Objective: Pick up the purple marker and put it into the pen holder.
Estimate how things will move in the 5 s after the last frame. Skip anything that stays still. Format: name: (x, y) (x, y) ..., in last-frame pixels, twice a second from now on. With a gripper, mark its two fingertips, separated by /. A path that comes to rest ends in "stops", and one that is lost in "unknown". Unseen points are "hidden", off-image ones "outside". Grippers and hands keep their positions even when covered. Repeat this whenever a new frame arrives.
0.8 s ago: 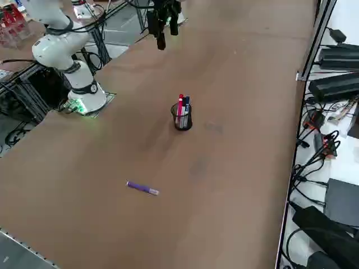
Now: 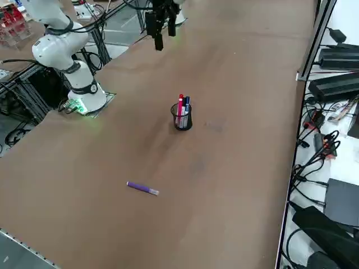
purple marker: (142, 188) (142, 188) (142, 188) (142, 188) (142, 188) (142, 188) (142, 188) (142, 188) (148, 172) (153, 155) (157, 139)
gripper: (159, 50)/(172, 36) (134, 66)/(150, 54) (136, 118)/(153, 104) (140, 173)/(155, 154) (151, 192)/(164, 173) (147, 194)/(160, 176) (146, 197)/(160, 179) (149, 196)/(158, 185) (153, 193)/(155, 190) (155, 184)/(157, 181) (163, 137)/(166, 135)

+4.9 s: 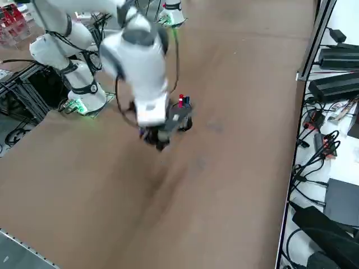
purple marker: (156, 143) (159, 126) (161, 108) (165, 100) (171, 100) (176, 101) (177, 106) (178, 111) stops
gripper: (161, 149)/(164, 146) (163, 117)/(167, 116) (163, 107)/(166, 108) (161, 94)/(164, 97) (169, 92)/(172, 94) (170, 95)/(173, 97) (170, 96)/(173, 97) (167, 91)/(179, 98) (166, 84)/(184, 94) (169, 78)/(188, 91) (168, 83)/(188, 90)

